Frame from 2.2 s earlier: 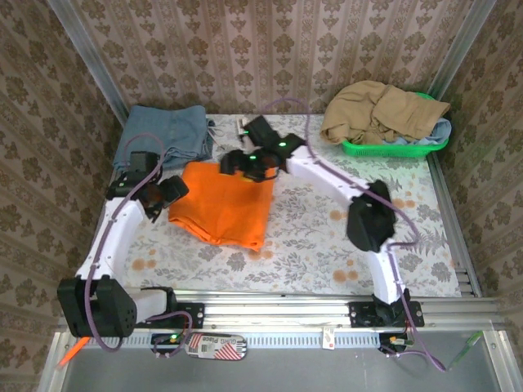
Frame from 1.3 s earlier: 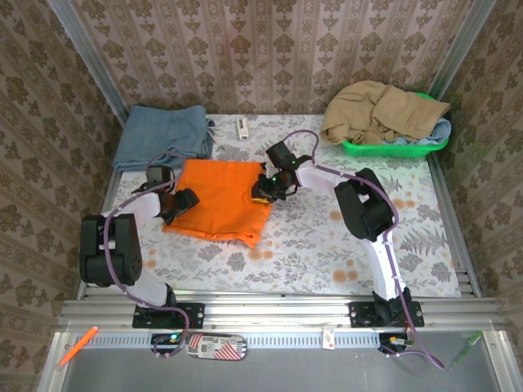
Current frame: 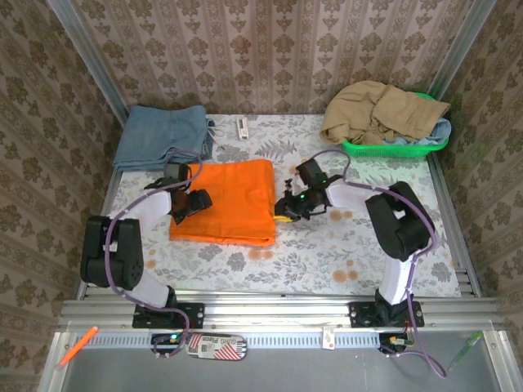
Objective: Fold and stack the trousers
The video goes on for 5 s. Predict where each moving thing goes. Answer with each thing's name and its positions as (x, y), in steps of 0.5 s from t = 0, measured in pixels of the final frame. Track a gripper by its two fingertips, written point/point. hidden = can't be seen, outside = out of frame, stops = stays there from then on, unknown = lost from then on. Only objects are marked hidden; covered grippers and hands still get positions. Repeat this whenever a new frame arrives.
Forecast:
orange folded trousers: (226, 203) (226, 203) (238, 205) (251, 208) (264, 211) (264, 211) (264, 211) (264, 211) (264, 211) (266, 210) (263, 199)
blue folded trousers: (163, 138) (163, 138) (164, 138) (165, 138) (165, 138) (165, 138) (162, 146) (161, 171) stops
robot's left gripper: (187, 213)/(206, 204) (170, 184)/(192, 174) (173, 213)/(192, 204) (173, 195)/(193, 184) (158, 172)/(166, 153) (156, 169)/(157, 156) (153, 174)/(153, 174) (161, 210)/(167, 188) (205, 216)/(227, 211) (225, 213)/(232, 212) (224, 204)/(225, 204)
robot's right gripper: (273, 217)/(276, 218) (273, 199)/(290, 202) (260, 204)/(269, 205) (292, 212)/(293, 212) (300, 205)/(317, 208) (304, 204)/(321, 207) (307, 200)/(324, 203) (309, 201)/(326, 204) (300, 212)/(319, 216) (299, 215)/(309, 217) (296, 207)/(299, 208)

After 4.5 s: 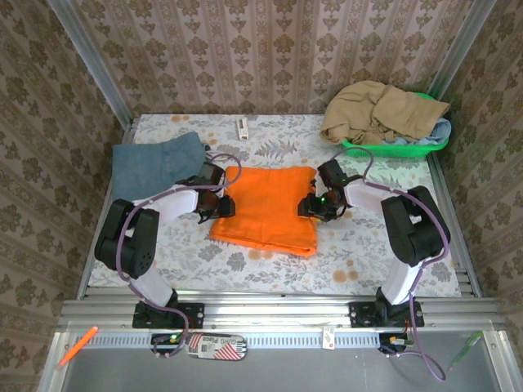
orange folded trousers: (266, 210) (263, 199) (247, 184) (189, 155) (165, 157) (162, 165) stops
robot's left gripper: (225, 213)/(232, 212) (224, 204)/(225, 204) (206, 187)/(206, 187) (148, 167)/(148, 167) (126, 170)/(126, 170) (118, 173)/(118, 172) (121, 190)/(121, 190) (108, 181)/(126, 163) (161, 163)/(185, 150) (171, 168)/(195, 157) (183, 190)/(208, 183)
robot's right gripper: (300, 215)/(309, 217) (296, 208)/(299, 208) (281, 186)/(284, 186) (224, 153)/(227, 153) (203, 156)/(205, 156) (194, 146)/(205, 149) (216, 153)/(232, 157) (237, 152)/(254, 154) (259, 169)/(277, 171) (277, 171)/(294, 173) (278, 176)/(295, 178)

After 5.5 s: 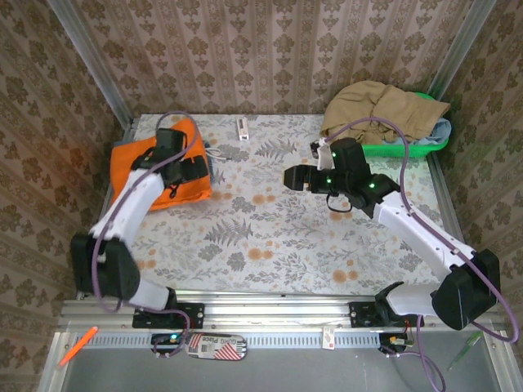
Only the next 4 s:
orange folded trousers: (161, 165) (161, 165) (158, 159) (153, 149) (151, 145) stops
blue folded trousers: (161, 170) (161, 170) (159, 163) (155, 152) (154, 148) stops
robot's left gripper: (175, 178)/(201, 170) (161, 228)/(181, 210) (161, 194)/(177, 177) (147, 184)/(164, 168) (147, 179)/(165, 164) (159, 158)/(188, 147) (155, 216)/(184, 212) (153, 191)/(181, 188) (157, 182)/(185, 182)
robot's right gripper: (284, 177)/(300, 179) (288, 192)/(305, 193) (297, 198)/(314, 199) (300, 197)/(317, 198) (301, 198)/(319, 199) (317, 180)/(343, 180) (348, 202)/(379, 198) (345, 190)/(373, 187) (349, 181)/(377, 180)

